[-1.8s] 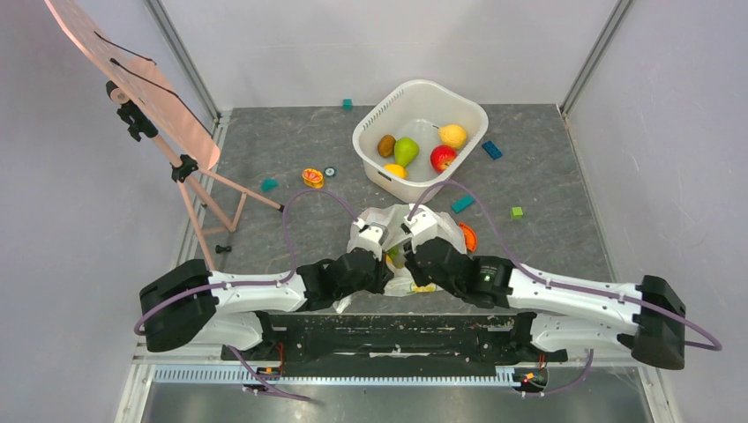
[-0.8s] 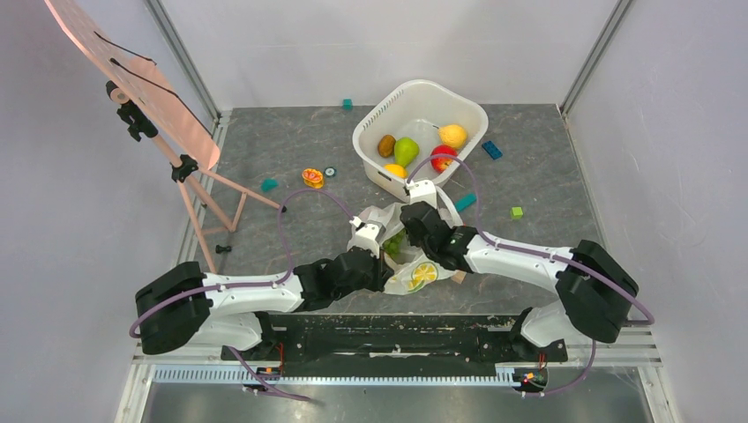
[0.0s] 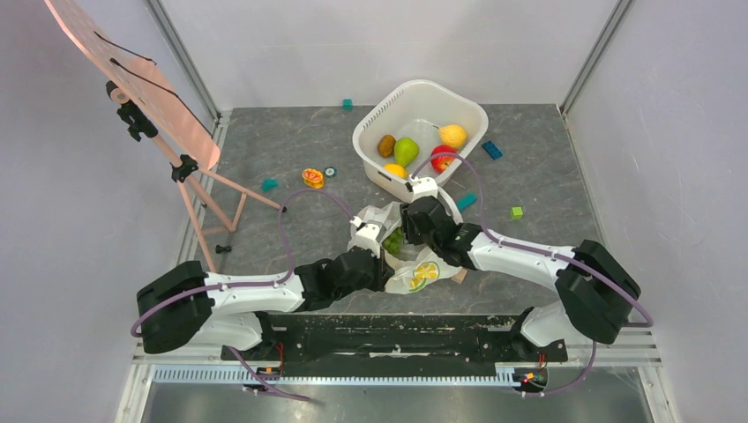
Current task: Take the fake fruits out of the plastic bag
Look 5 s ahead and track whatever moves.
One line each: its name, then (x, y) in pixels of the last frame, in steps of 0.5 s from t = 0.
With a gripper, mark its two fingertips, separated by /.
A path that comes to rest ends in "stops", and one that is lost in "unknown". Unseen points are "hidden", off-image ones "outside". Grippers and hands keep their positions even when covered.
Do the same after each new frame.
small orange peach: hidden hidden hidden hidden hidden (420, 224) (420, 203) (422, 165) (419, 160) (420, 167) (423, 172)
robot's right gripper: (403, 227)/(414, 224) (406, 237)/(426, 233) (409, 229)/(439, 224) (413, 214)/(443, 212) (419, 216)/(439, 215) (411, 216)/(431, 212) (402, 237)/(419, 229) (397, 161)/(418, 154) (404, 145)/(424, 140) (409, 163)/(428, 156) (408, 170)/(433, 161)

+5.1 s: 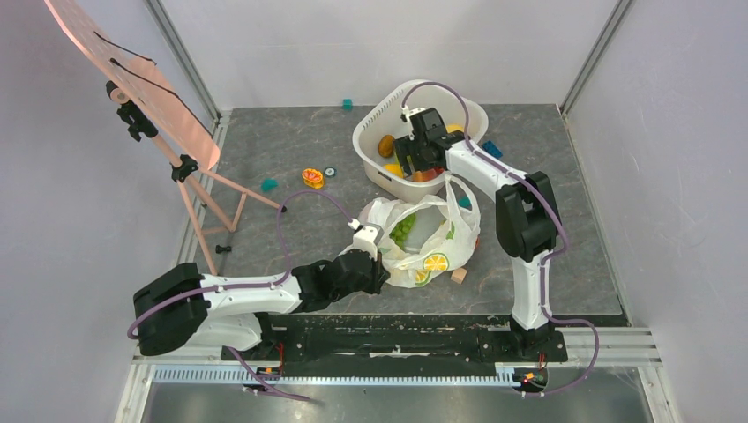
white plastic bag with lemon print: (418, 238) (418, 238) (417, 238) (415, 239) (412, 243) (411, 248) (409, 249) (407, 250) stops
robot's left gripper: (389, 273)/(389, 273) (389, 274)/(389, 274) (390, 270)/(390, 270) (387, 271)/(387, 271) (395, 258)/(395, 258) (403, 260)/(403, 260) (375, 273)/(375, 273) (372, 276)/(372, 276) stops
robot's right gripper: (408, 170)/(434, 160) (413, 135)/(444, 124) (416, 218)/(432, 206) (415, 252)/(424, 246) (411, 265)/(419, 261) (407, 278)/(415, 274) (407, 278)/(421, 270) (390, 269)/(406, 259) (376, 267)/(394, 253) (374, 264)/(385, 256) (388, 266)/(399, 256)

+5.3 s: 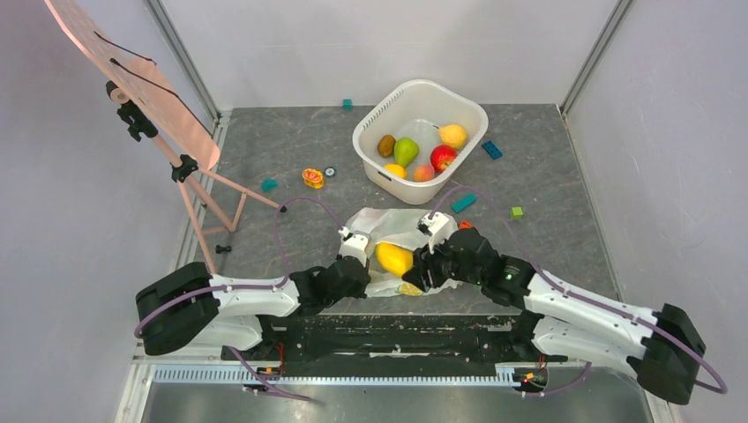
yellow mango: (395, 259) (403, 273) (389, 212) (398, 149) (399, 145) (401, 153) (404, 159) (406, 165) stops
robot's left gripper: (369, 277)/(369, 277) (367, 273)/(367, 273) (365, 273)/(365, 273) (365, 273)/(365, 273) (365, 273)/(365, 273) (365, 273)/(365, 273) (364, 274)/(364, 274) (364, 273)/(364, 273) (368, 269)/(368, 269) (372, 258)/(372, 258) (369, 219)/(369, 219)
robot's right gripper: (404, 276)/(415, 265) (414, 290)/(422, 277) (403, 234)/(415, 221) (409, 157)/(425, 151) (405, 157)/(420, 152) (408, 173)/(423, 167) (406, 175)/(428, 164) (409, 151)/(435, 138) (400, 254)/(407, 244) (391, 266)/(395, 262) (388, 260)/(393, 256)

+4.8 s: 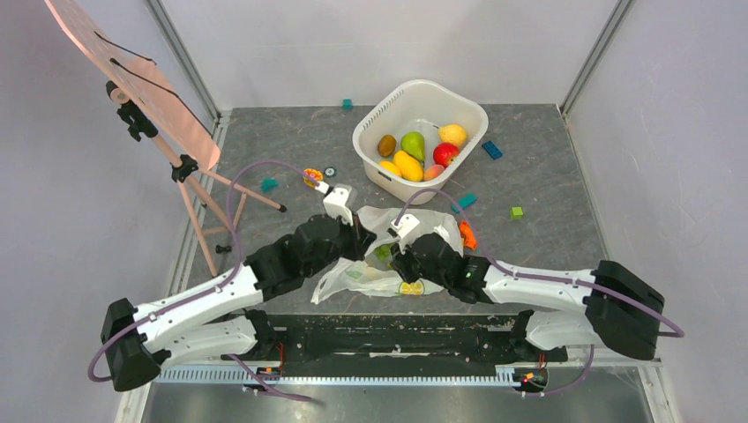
pink peach: hidden hidden hidden hidden (368, 244) (369, 244) (384, 238) (392, 218) (398, 163) (407, 143) (419, 151)
green grape bunch: (383, 251) (383, 251) (383, 251) (383, 251) (388, 249) (390, 249) (397, 250) (395, 247) stops
robot's left gripper: (375, 235)/(375, 235) (353, 211)/(353, 211) (351, 196)/(351, 196) (361, 205)/(361, 205) (366, 217)/(366, 217) (367, 221)/(367, 221) (366, 223)/(366, 223) (359, 222)/(359, 222) (333, 212)/(357, 209) (321, 216)/(348, 212) (319, 220)/(346, 216)
robot's right gripper: (390, 263)/(394, 259) (381, 258)/(391, 249) (372, 251)/(386, 238) (360, 241)/(383, 220) (356, 238)/(378, 216) (358, 241)/(375, 224) (373, 241)/(391, 223) (383, 238)/(402, 217) (380, 152)/(404, 139) (394, 144)/(417, 137) (406, 156)/(428, 149)

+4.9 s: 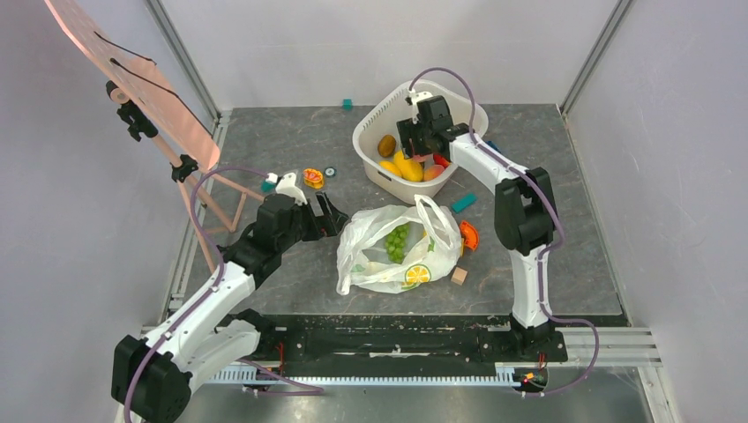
green grape bunch: (396, 243) (396, 243) (396, 243) (396, 243) (396, 243) (396, 243) (396, 245) (397, 250) (397, 261) stops
robot's left gripper: (319, 220)/(346, 216) (319, 221)/(346, 217) (318, 223)/(345, 219) (317, 224)/(344, 220) (320, 209)/(348, 211) (346, 225)/(365, 230) (369, 236)/(374, 238) (373, 251)/(374, 252) (369, 266)/(369, 266) stops
robot's right gripper: (405, 151)/(428, 144) (404, 158)/(429, 151) (404, 154)/(432, 145) (413, 131)/(445, 120) (397, 166)/(428, 147) (396, 245)/(404, 237) (418, 266)/(420, 265) (420, 275)/(422, 274) (414, 278)/(416, 276) (401, 261)/(404, 259) (401, 268)/(404, 267)

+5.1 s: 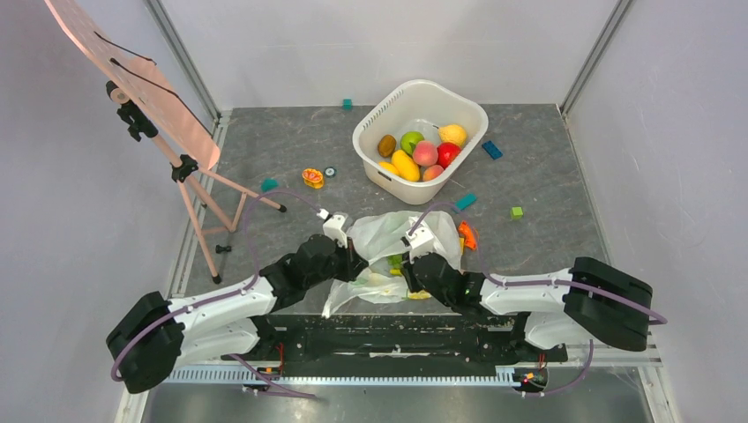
robot's right gripper: (401, 269)/(403, 267) (403, 280)/(405, 278) (412, 290)/(415, 288) (405, 281)/(414, 277) (392, 264)/(411, 257) (391, 267)/(408, 261) (393, 264)/(401, 261) (402, 259)/(403, 259) (409, 264)/(410, 263) (430, 286)/(436, 283) (415, 274)/(417, 273)

